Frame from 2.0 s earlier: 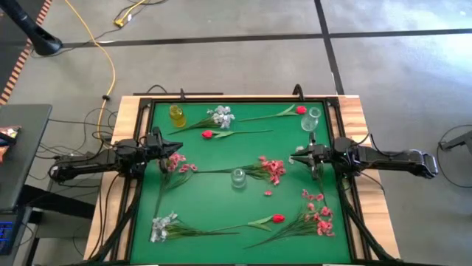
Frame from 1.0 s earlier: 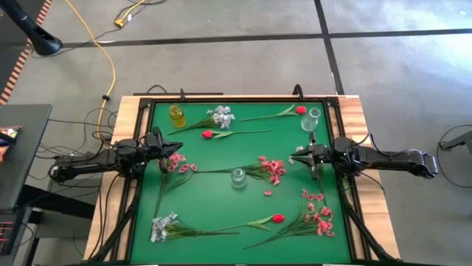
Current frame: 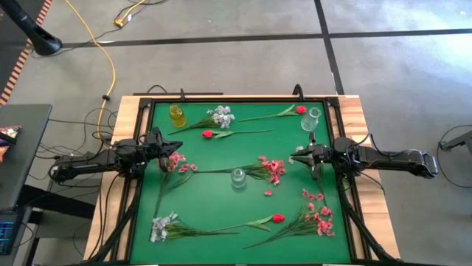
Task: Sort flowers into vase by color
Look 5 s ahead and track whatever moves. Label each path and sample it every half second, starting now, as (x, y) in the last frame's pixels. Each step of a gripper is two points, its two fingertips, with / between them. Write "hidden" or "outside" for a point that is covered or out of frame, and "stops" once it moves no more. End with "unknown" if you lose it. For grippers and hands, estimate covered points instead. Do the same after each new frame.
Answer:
robot's left gripper: (183, 144)/(183, 144) (181, 139)/(181, 139) (179, 134)/(179, 134) (176, 127)/(177, 131) (190, 117)/(194, 126) (210, 120)/(214, 129) (205, 109)/(210, 120) (201, 115)/(203, 125) (198, 117)/(199, 127) (197, 121)/(198, 130) (198, 125)/(198, 128)
robot's right gripper: (291, 159)/(291, 156) (291, 158)/(291, 155) (290, 153)/(291, 150) (286, 143)/(286, 141) (276, 130)/(276, 127) (278, 147)/(278, 144) (276, 160)/(277, 154) stops

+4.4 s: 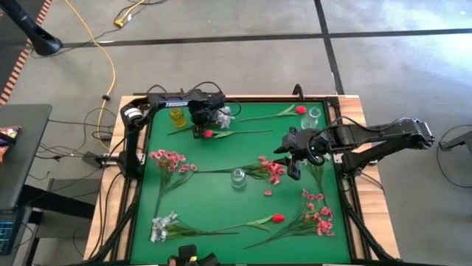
pale blue-white flower bunch: (209, 120) (208, 121) (214, 115) (214, 86) (182, 61) (170, 61) (167, 66) (168, 71) (170, 76) (172, 80) (170, 90)
robot's left gripper: (197, 121)/(198, 130) (197, 124)/(198, 129) (203, 121)/(203, 121) (212, 101)/(212, 102) (181, 76)/(181, 77) (173, 82)/(174, 83) (167, 78)/(168, 79) (169, 82)/(170, 82) (172, 90)/(173, 91) (173, 93)/(174, 94) (170, 101)/(175, 104)

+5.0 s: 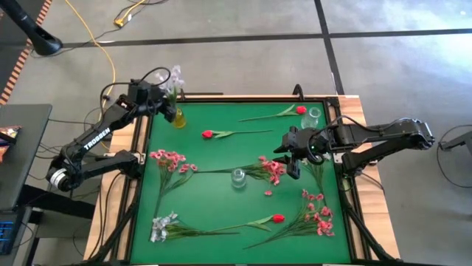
white flower bunch: (314, 166) (314, 166) (314, 166) (314, 166) (314, 166) (314, 166) (314, 166) (314, 166) (314, 166) (313, 166) (304, 159)
robot's left gripper: (170, 101)/(175, 104) (165, 112)/(172, 119) (174, 136)/(177, 142) (184, 154)/(183, 163) (201, 151)/(197, 161) (214, 147)/(210, 158) (226, 146)/(222, 157) (227, 140)/(225, 151) stops
robot's right gripper: (273, 161)/(274, 153) (273, 158)/(274, 150) (273, 158)/(274, 150) (270, 157)/(272, 149) (270, 157)/(272, 150) (271, 162)/(273, 155) (283, 177)/(285, 171) (295, 175)/(302, 173) (311, 179)/(320, 177) (316, 181)/(324, 179) (315, 181)/(317, 180)

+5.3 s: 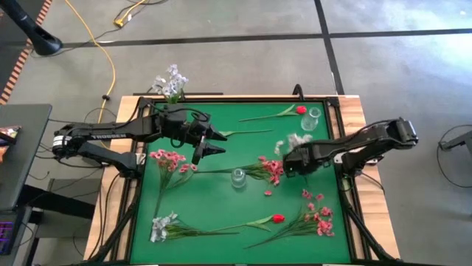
white flower bunch: (299, 155) (289, 108) (270, 89) (247, 99) (240, 100) (240, 100) (240, 100) (231, 91) (207, 72) (209, 88) (198, 83)
robot's left gripper: (227, 140)/(225, 151) (227, 135)/(227, 145) (239, 125)/(239, 134) (242, 123)/(244, 132) (242, 125)/(244, 134) (243, 129)/(243, 131) (243, 129)/(243, 129) (237, 116)/(237, 117) (212, 97)/(212, 98) (198, 101)/(198, 102) (190, 96)/(190, 96)
robot's right gripper: (303, 168)/(304, 168) (288, 123)/(289, 123) (264, 109)/(264, 109) (243, 120)/(244, 119) (238, 120)/(238, 119) (238, 120)/(238, 119) (236, 124)/(239, 119) (246, 123)/(249, 115) (252, 122)/(255, 114) stops

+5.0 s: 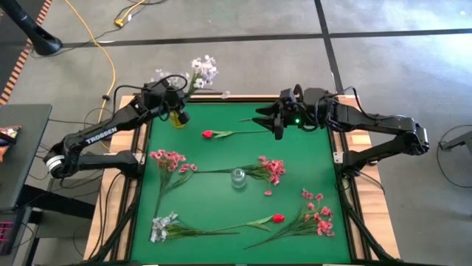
white flower bunch: (198, 83) (198, 83) (185, 86) (174, 90) (177, 94) (175, 92) (174, 91) (180, 93) stops
robot's left gripper: (190, 96)/(190, 96) (190, 96)/(190, 96) (187, 103)/(187, 103) (177, 104)/(177, 105) (180, 103)/(180, 103) (180, 101)/(180, 101) (178, 99)/(178, 100) (182, 102)/(182, 103) (181, 106)/(181, 106) stops

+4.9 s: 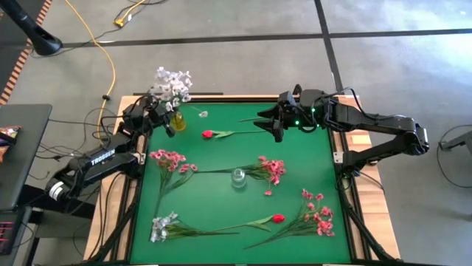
robot's left gripper: (178, 109)/(178, 109) (176, 105)/(178, 107) (176, 105)/(180, 109) (173, 100)/(178, 105) (174, 102)/(178, 107) (181, 109)/(184, 114) (186, 114)/(188, 120) (186, 113)/(189, 120) (177, 82)/(181, 89) (195, 73)/(198, 80) (183, 84)/(186, 91)

